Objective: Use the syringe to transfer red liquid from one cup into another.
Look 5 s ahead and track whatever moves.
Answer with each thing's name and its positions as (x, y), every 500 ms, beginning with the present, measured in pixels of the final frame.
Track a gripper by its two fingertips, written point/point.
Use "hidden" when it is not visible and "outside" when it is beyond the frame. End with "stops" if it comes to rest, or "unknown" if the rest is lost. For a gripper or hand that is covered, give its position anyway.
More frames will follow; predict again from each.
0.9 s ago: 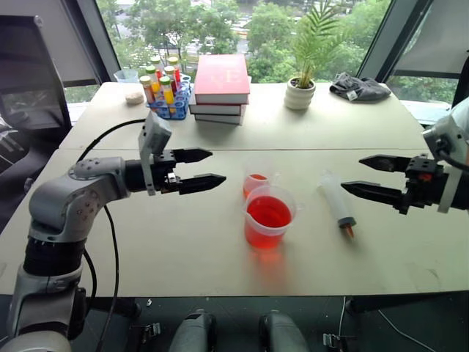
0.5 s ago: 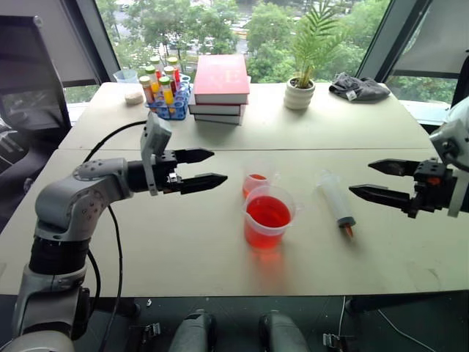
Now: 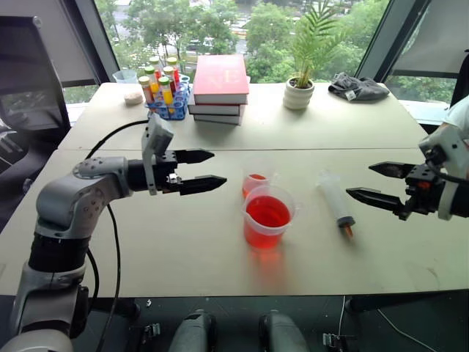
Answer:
clear plastic syringe: (336, 201) (336, 201) (338, 201) (343, 185) (313, 110) (288, 141) (275, 180) (273, 181) (275, 175) (275, 169) (272, 160)
left gripper: (227, 179)/(215, 155) (232, 178)/(220, 154) (234, 177)/(221, 153) (234, 177)/(221, 153) (236, 166)/(225, 141) (250, 166)/(242, 138) (271, 167)/(268, 140) (284, 156)/(281, 148) (291, 145)/(288, 141) (290, 132)/(287, 129) (281, 132)/(274, 107)
right gripper: (345, 190)/(368, 167) (324, 185)/(350, 173) (319, 190)/(339, 182) (320, 177)/(338, 169) (297, 92)/(327, 91) (273, 127)/(302, 123) (260, 172)/(285, 163) (257, 173)/(282, 164) (258, 168)/(285, 160) (258, 167)/(285, 159) (254, 160)/(281, 151)

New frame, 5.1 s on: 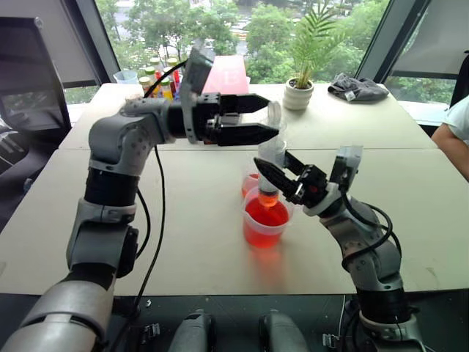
clear plastic syringe: (271, 158) (292, 89) (282, 95) (273, 113) (264, 132) (263, 134) (263, 136) (262, 135) (280, 121) (324, 146) (346, 203)
left gripper: (279, 132)/(270, 102) (241, 127)/(232, 102) (250, 118)/(242, 99) (263, 104)/(258, 94) (277, 91)/(274, 88) (275, 98)/(272, 95) (272, 105)/(269, 102) (265, 115)/(258, 104) (245, 134)/(233, 114) (237, 159)/(225, 138) (238, 164)/(225, 144)
right gripper: (254, 158)/(281, 149) (269, 89)/(301, 83) (263, 94)/(292, 87) (255, 111)/(281, 104) (248, 128)/(271, 120) (249, 128)/(271, 120) (248, 128)/(271, 120) (248, 126)/(271, 117) (265, 112)/(287, 104) (306, 133)/(326, 127) (325, 190)/(342, 183)

